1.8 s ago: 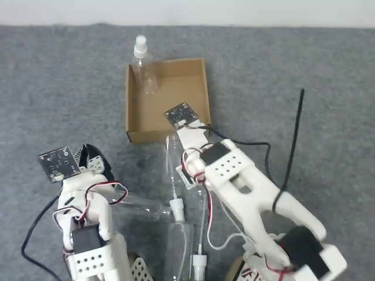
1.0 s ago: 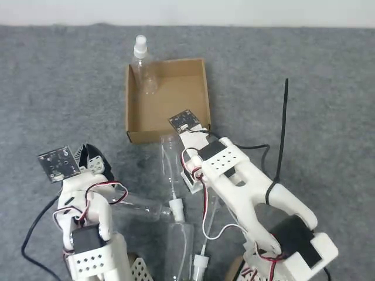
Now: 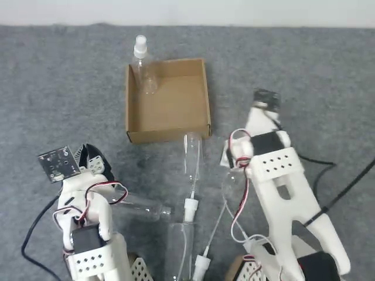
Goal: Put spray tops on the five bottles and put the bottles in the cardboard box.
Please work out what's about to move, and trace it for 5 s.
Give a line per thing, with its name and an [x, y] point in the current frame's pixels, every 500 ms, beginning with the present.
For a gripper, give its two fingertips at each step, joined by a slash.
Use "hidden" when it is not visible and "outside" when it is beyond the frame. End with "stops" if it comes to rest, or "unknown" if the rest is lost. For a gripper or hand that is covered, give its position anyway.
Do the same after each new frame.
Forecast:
clear plastic bottle: [234, 183] [250, 178] [266, 172] [260, 182] [258, 184] stops
right gripper: [227, 172]/[248, 176] [245, 168]/[261, 179] [262, 164]/[273, 182] [265, 163]/[276, 182] [264, 157]/[281, 173] [258, 160]/[278, 167] [251, 167]/[274, 164] [245, 181]/[263, 165] [249, 193]/[257, 171] [251, 198]/[255, 174] [250, 197]/[255, 176]

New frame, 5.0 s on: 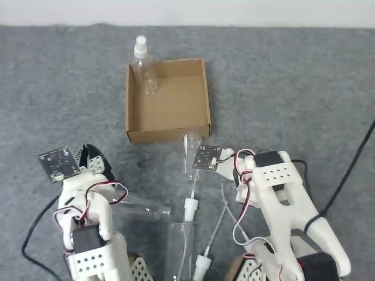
clear plastic bottle: [258, 184] hidden hidden hidden hidden hidden [243, 175] [240, 161] [247, 154] [259, 146] [265, 140]
left gripper: [83, 145]/[87, 144] [83, 145]/[87, 144] [83, 145]/[87, 144] [83, 145]/[87, 144] [83, 145]/[87, 144] [83, 145]/[87, 144] [83, 145]/[87, 144] [83, 145]/[87, 144] [83, 145]/[87, 144] [83, 145]/[88, 143] [77, 141]/[96, 139]
right gripper: [250, 197]/[255, 176] [247, 197]/[257, 179] [244, 197]/[254, 179] [240, 196]/[252, 180] [237, 195]/[250, 180] [234, 188]/[249, 173] [232, 182]/[248, 167] [230, 168]/[248, 154] [235, 157]/[257, 146] [247, 144]/[271, 140] [253, 138]/[279, 136]

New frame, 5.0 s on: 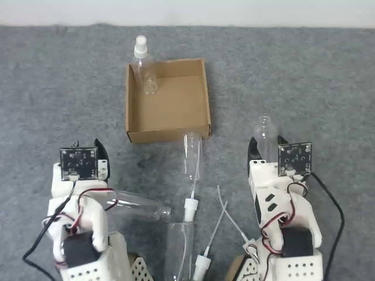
clear plastic bottle: [265, 140] [277, 140] [288, 139] [295, 139] stops
white spray top: [207, 249] [207, 249] [207, 249] [207, 249] [207, 249] [207, 249] [207, 249] [203, 245] [192, 225] [181, 205] [158, 192]
clear bottle with tube: [179, 256] [179, 256] [179, 256] [179, 256] [179, 256] [179, 256] [179, 256] [178, 256] [174, 256] [170, 255] [168, 255]
left gripper: [77, 141]/[96, 139] [115, 155]/[132, 157] [152, 168]/[168, 175] [182, 181]/[197, 191] [201, 191]/[216, 203] [215, 202]/[230, 215] [211, 211]/[221, 224] [208, 212]/[212, 217] [192, 194]/[197, 198] [175, 176]/[181, 178] [146, 166]/[151, 166]
right gripper: [253, 138]/[279, 136] [264, 135]/[290, 136] [276, 133]/[301, 137] [282, 132]/[308, 137] stops

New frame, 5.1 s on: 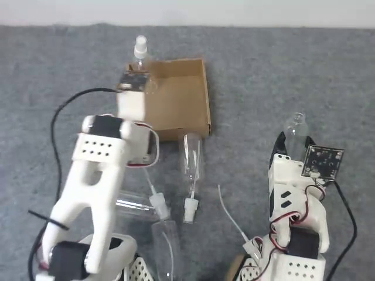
clear plastic bottle: [295, 139] [295, 139] [295, 139] [293, 138] [293, 138] [292, 138] [292, 138] [292, 138] [292, 138] [292, 138] [279, 136]
white spray top: [153, 189] [115, 175] [108, 184] [105, 187] [105, 187] [105, 187] [105, 187] [105, 194] [107, 195] [108, 193] [104, 188]
clear plastic bottle: [137, 207] [135, 209] [135, 209] [135, 209] [135, 209] [135, 209] [134, 213] [133, 216] [132, 214] stops
left gripper: [139, 164]/[145, 164] [97, 159]/[103, 158] [55, 173]/[62, 166] [39, 182]/[52, 169] [61, 174]/[79, 173] [90, 169]/[107, 180] [107, 178]/[119, 196] [112, 187]/[120, 207] [114, 187]/[119, 200] [112, 187]/[117, 194] [108, 180]/[115, 188]
right gripper: [282, 132]/[308, 137] [282, 132]/[308, 137] [282, 132]/[308, 137] [281, 132]/[306, 136] [280, 132]/[305, 135] [280, 132]/[305, 135] [280, 132]/[305, 135] [280, 132]/[305, 135] [280, 132]/[305, 135] [280, 132]/[305, 135] [275, 132]/[297, 135]

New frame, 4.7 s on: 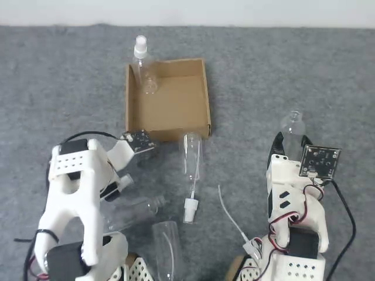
clear plastic bottle: [292, 138] [270, 135] [247, 133] [256, 136] [285, 144] [265, 139] hidden hidden hidden hidden [260, 141]
white spray top: [107, 193] [101, 185] [95, 177] [98, 169] [107, 159] [105, 149] [107, 149] [107, 149] [108, 151] [105, 151] [102, 152]
left gripper: [111, 187]/[116, 195] [106, 176]/[114, 183] [102, 165]/[112, 172] [100, 157]/[112, 159] [100, 149]/[114, 146] [97, 141]/[109, 133] [98, 141]/[110, 134] [99, 142]/[110, 135] [100, 144]/[111, 136] [97, 144]/[109, 137] [94, 145]/[105, 137]
right gripper: [280, 132]/[305, 135] [271, 133]/[291, 135] [262, 134]/[278, 136] [254, 135]/[269, 136] [248, 136]/[262, 136] [253, 137]/[268, 137] [252, 143]/[271, 142] [252, 144]/[274, 144] [252, 137]/[277, 139] [251, 137]/[275, 139] [250, 139]/[271, 141]

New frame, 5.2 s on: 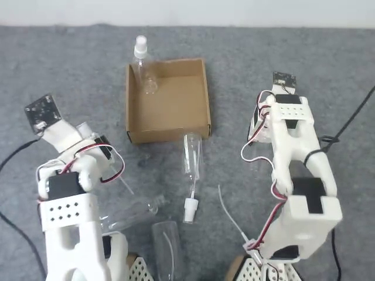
clear plastic bottle: [260, 141] [256, 154] [253, 167] [252, 162] [253, 156] [252, 151] [246, 150] [239, 149] [233, 149] [225, 150] [218, 151]
white spray top: [101, 152] [101, 152] [101, 152] [101, 152] [101, 152] [101, 152] [101, 152] [101, 152] [98, 145] [90, 129] [82, 113]
left gripper: [93, 145]/[104, 137] [93, 145]/[104, 137] [93, 145]/[104, 137] [93, 145]/[104, 137] [93, 145]/[104, 137] [93, 145]/[104, 137] [93, 145]/[104, 137] [93, 145]/[104, 137] [90, 139]/[100, 131] [81, 125]/[91, 116] [72, 111]/[83, 101]
right gripper: [249, 139]/[270, 142] [243, 149]/[266, 150] [237, 159]/[262, 158] [237, 154]/[263, 154] [238, 148]/[264, 148] [235, 144]/[263, 143] [228, 145]/[257, 143] [221, 145]/[251, 142] [215, 147]/[244, 142] [208, 150]/[236, 143] [201, 153]/[228, 144]

